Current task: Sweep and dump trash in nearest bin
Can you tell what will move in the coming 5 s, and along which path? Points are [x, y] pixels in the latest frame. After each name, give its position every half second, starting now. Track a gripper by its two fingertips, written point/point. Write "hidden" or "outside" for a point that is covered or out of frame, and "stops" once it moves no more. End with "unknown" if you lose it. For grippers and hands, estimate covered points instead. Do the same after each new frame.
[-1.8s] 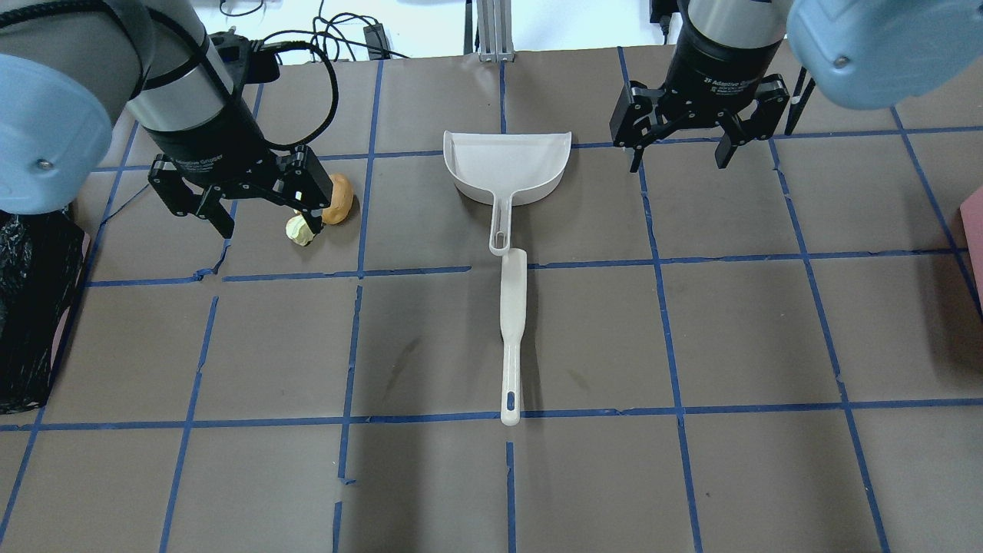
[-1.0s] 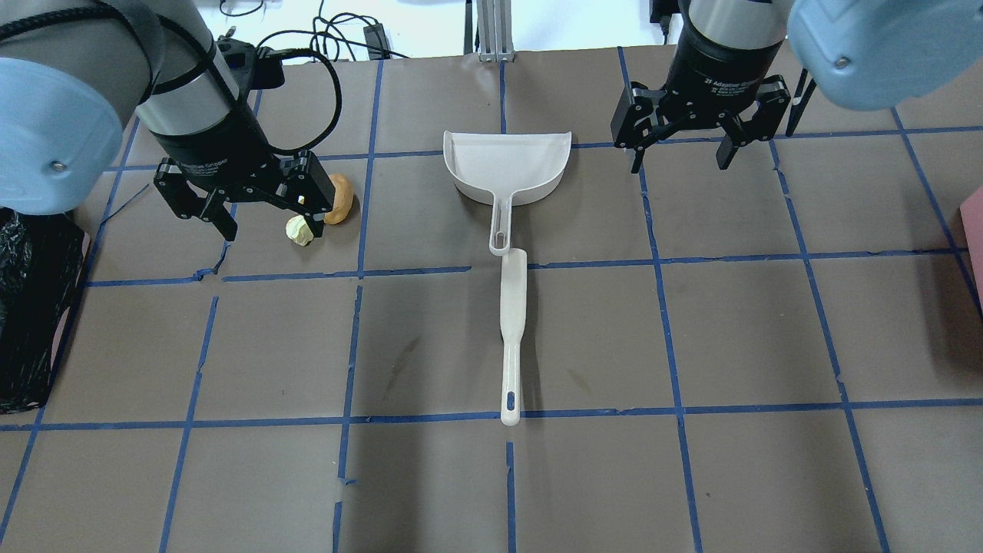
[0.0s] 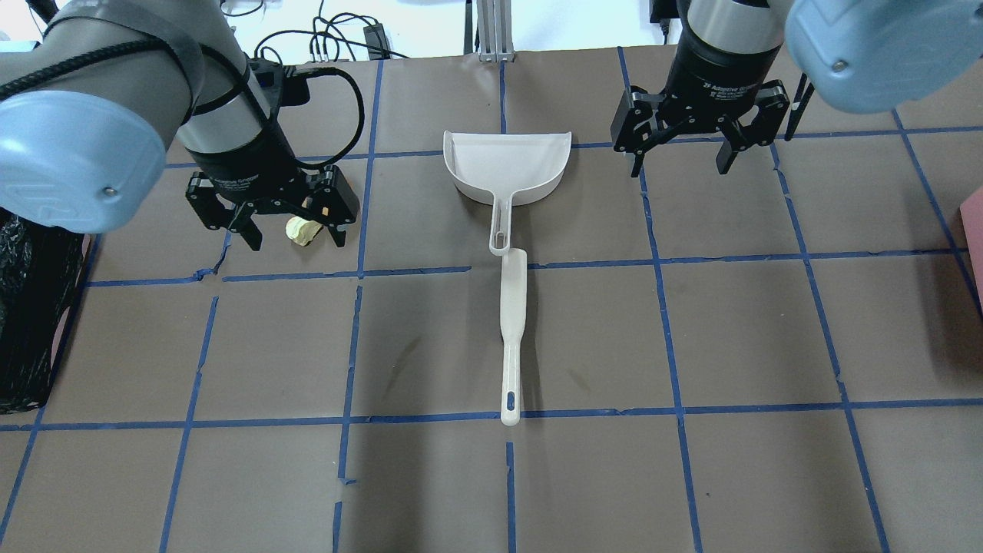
white dustpan: [505, 175] [505, 175] [505, 175] [505, 175] [505, 175] [505, 175] [505, 175] [506, 175] [507, 174] [508, 173] [494, 156]
robot's left gripper: [276, 237]/[351, 233] [318, 208]/[386, 202] [365, 185]/[428, 177] [422, 188]/[481, 183] [452, 203]/[510, 202] [473, 222]/[529, 221] [477, 233]/[531, 233] [480, 237]/[528, 237] [485, 237]/[523, 238] [495, 239]/[514, 239] [488, 220]/[508, 220]
robot's right gripper: [636, 178]/[717, 175] [635, 208]/[716, 206] [622, 238]/[703, 237] [621, 250]/[702, 249] stops

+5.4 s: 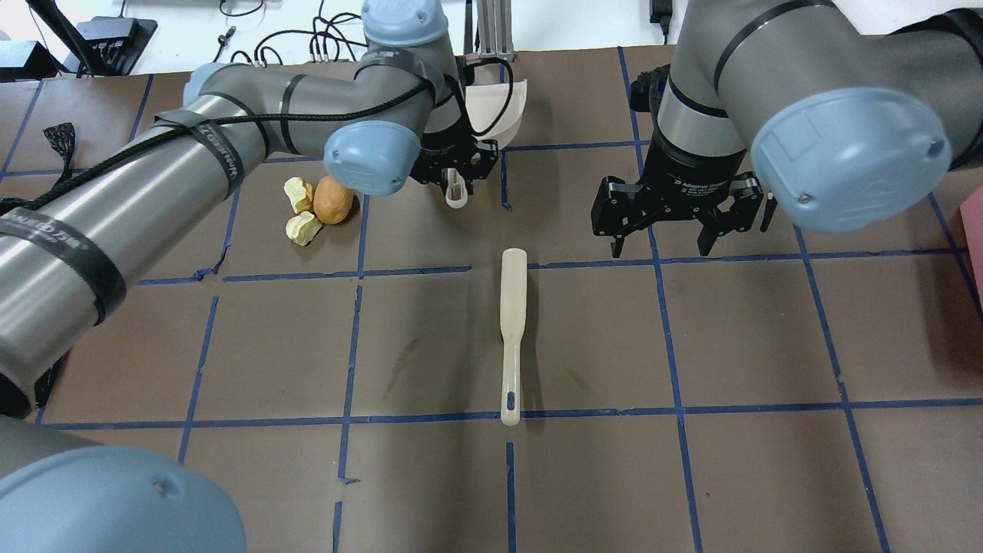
white dustpan: [461, 123] [356, 93] [260, 94] [204, 102] [176, 109] [170, 117] [170, 121] [170, 124] stops
robot's left gripper: [448, 191]/[468, 189] [338, 160]/[360, 158] [214, 160]/[237, 159] [130, 165]/[153, 167] [106, 169]/[128, 172] [93, 177]/[114, 181] [91, 181]/[112, 185] [93, 183]/[114, 187] stops
robot's right gripper: [618, 253]/[699, 252] [598, 252]/[677, 252] [523, 276]/[598, 279] [461, 323]/[531, 331] [458, 373]/[522, 385] [472, 385]/[535, 396] [494, 388]/[557, 394] [487, 386]/[550, 394] [492, 391]/[545, 398] [502, 396]/[536, 400] [509, 397]/[528, 399]

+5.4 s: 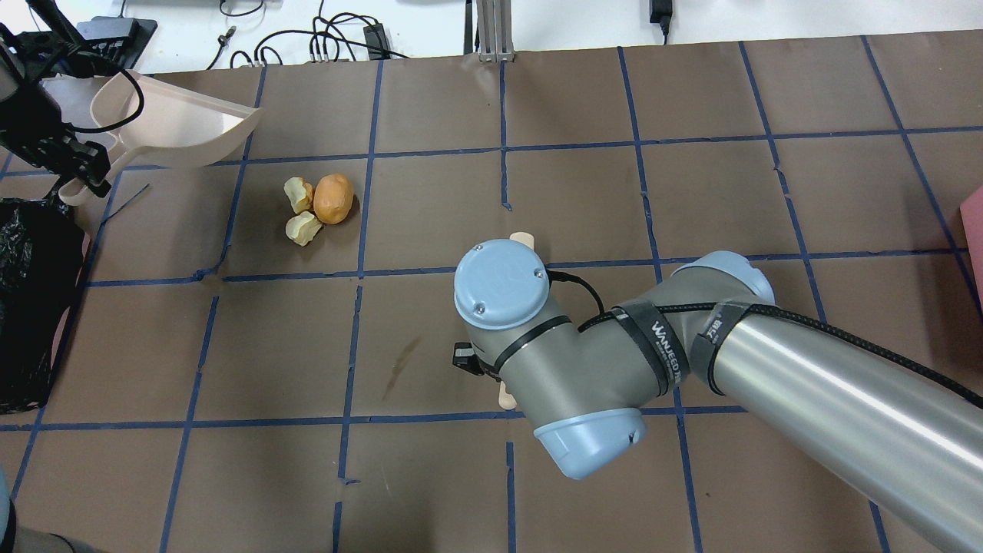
white dustpan: [166, 128] [165, 151] [164, 173] [160, 181] [174, 193] [171, 217] [178, 223] [186, 220] stops
white hand brush: [515, 316] [494, 281] [474, 248] [463, 233] [458, 229] [427, 217] [392, 214] [381, 213] [377, 212] stops
robot's left gripper: [79, 188]/[100, 194] [55, 202]/[73, 211] [43, 211]/[55, 224] [35, 217]/[44, 230] [50, 211]/[52, 227] [41, 221]/[39, 237] [56, 226]/[54, 242] [70, 222]/[69, 238] stops
robot's right gripper: [500, 378]/[519, 380] [487, 348]/[506, 349] [464, 313]/[482, 313] [454, 300]/[473, 300] [450, 296]/[469, 296] [420, 278]/[438, 278] [375, 272]/[392, 272] [367, 270]/[384, 270] [365, 264]/[382, 264] stops

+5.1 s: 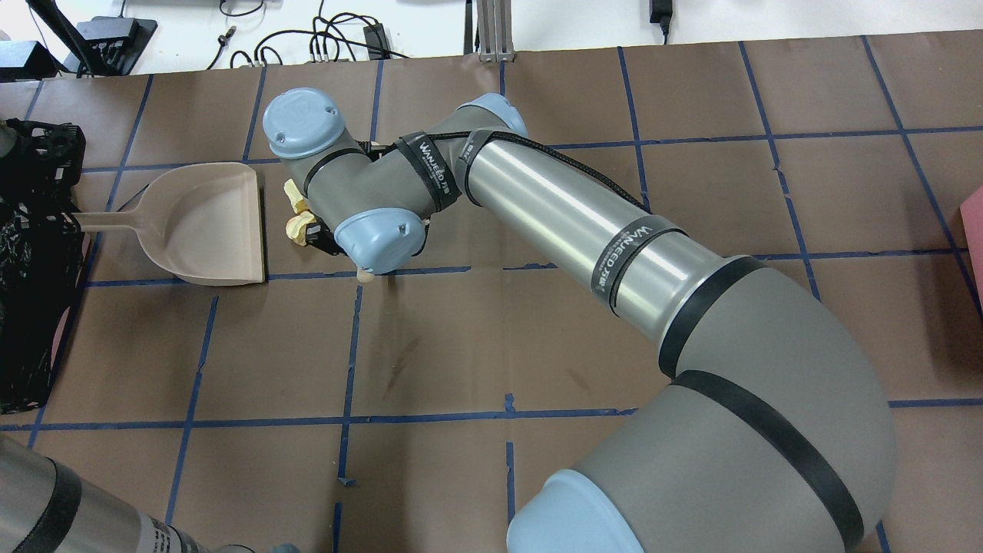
white dustpan: [191, 224] [198, 219] [202, 222] [208, 223] [210, 223] stops
white hand brush: [369, 212] [369, 212] [369, 212] [368, 212] [365, 212] [348, 216] [330, 220] [314, 221] [299, 222] [286, 231] [278, 237]
pale bread chunk: [303, 229] [303, 229] [303, 229] [303, 229] [303, 229] [292, 229] [279, 229] [267, 229] hidden hidden hidden
robot's left gripper: [81, 219]/[79, 235] [86, 212]/[83, 228] [94, 213]/[90, 230] [100, 212]/[97, 229] [102, 213]/[99, 229] stops
robot's right gripper: [359, 264]/[376, 263] [359, 264]/[376, 264] [358, 265]/[375, 264] [358, 264]/[374, 264] [355, 264]/[371, 264] [342, 269]/[358, 268] [319, 276]/[336, 276] [305, 277]/[322, 276] [289, 279]/[306, 278] [278, 287]/[295, 286] [270, 294]/[287, 293]

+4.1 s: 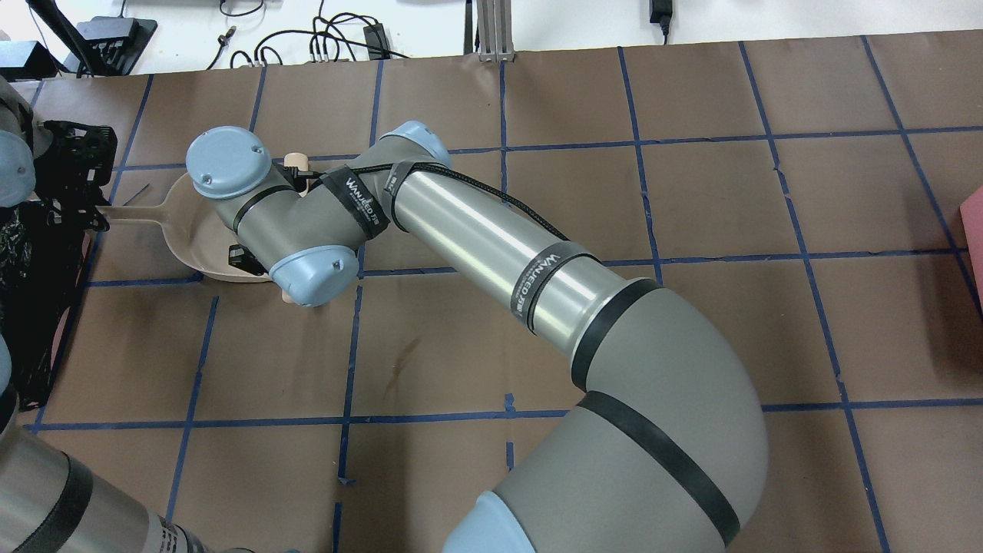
white dustpan: [214, 220] [215, 218] [217, 220] [218, 223] [221, 221] [225, 218] [230, 215] [235, 209] [240, 203] [214, 197] [172, 193]
white hand brush: [293, 224] [284, 234] [276, 238] [272, 240] [273, 232] [278, 227] [292, 224] [332, 221] [373, 217] [419, 231] [468, 252]
round orange-brown bun: hidden hidden hidden hidden hidden hidden hidden hidden [266, 181] [241, 177] [203, 171]
yellow crusty bread chunk: hidden hidden hidden hidden hidden hidden hidden hidden [232, 178] [205, 174] [164, 170]
pale bread chunk: hidden hidden hidden hidden hidden hidden hidden hidden [270, 218] [247, 213] [211, 208]
robot's left gripper: [106, 213]/[103, 229] [108, 211]/[105, 228] [110, 213]/[107, 230] [112, 215]/[109, 232] [117, 214]/[114, 230] [123, 213]/[121, 229] [129, 213]/[127, 229] [134, 212]/[133, 228] [128, 208]/[129, 224] [107, 202]/[109, 218] [49, 208]/[52, 225]
robot's right gripper: [284, 281]/[302, 281] [275, 289]/[292, 289] [268, 294]/[286, 293] [262, 297]/[279, 296] [261, 290]/[279, 289] [270, 284]/[288, 283] [289, 271]/[307, 271] [325, 271]/[343, 270] [371, 272]/[388, 272] [403, 297]/[421, 297] [457, 316]/[475, 316]

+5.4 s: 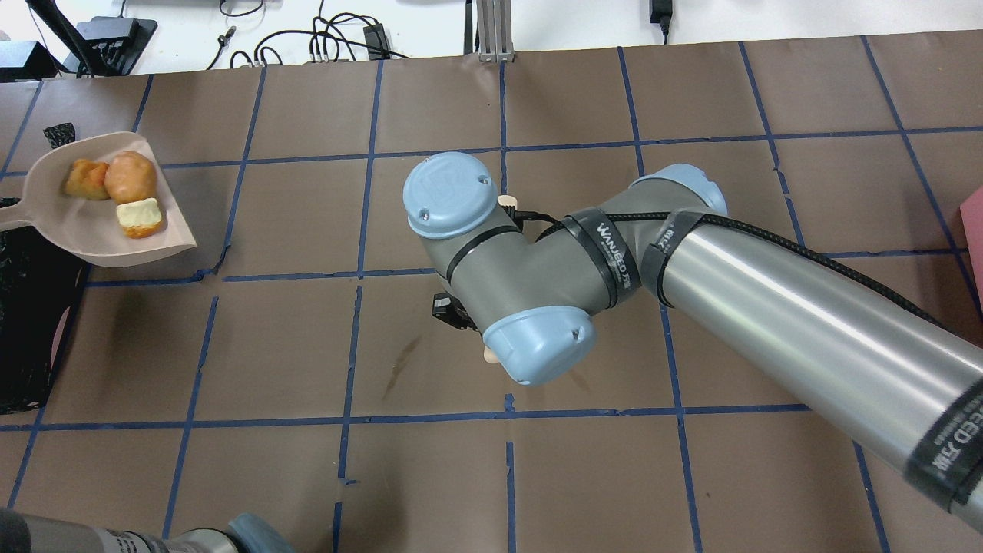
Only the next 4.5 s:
white dustpan: [95, 201] [6, 202] [0, 227] hidden hidden hidden hidden hidden hidden hidden
white hand brush: [498, 276] [505, 285] [504, 287] [500, 289] [496, 302] [492, 314] [491, 323] [493, 326] stops
round orange-brown bun: [131, 178] [14, 166] hidden hidden hidden hidden hidden hidden hidden hidden
pale bread chunk: [140, 218] [26, 207] hidden hidden hidden hidden hidden hidden hidden hidden
robot's right gripper: [488, 339]/[507, 339] [494, 347]/[513, 348] [492, 349]/[511, 350] [487, 349]/[505, 350] [486, 359]/[504, 360] [481, 371]/[499, 372] [481, 389]/[499, 389] [486, 396]/[504, 396] stops

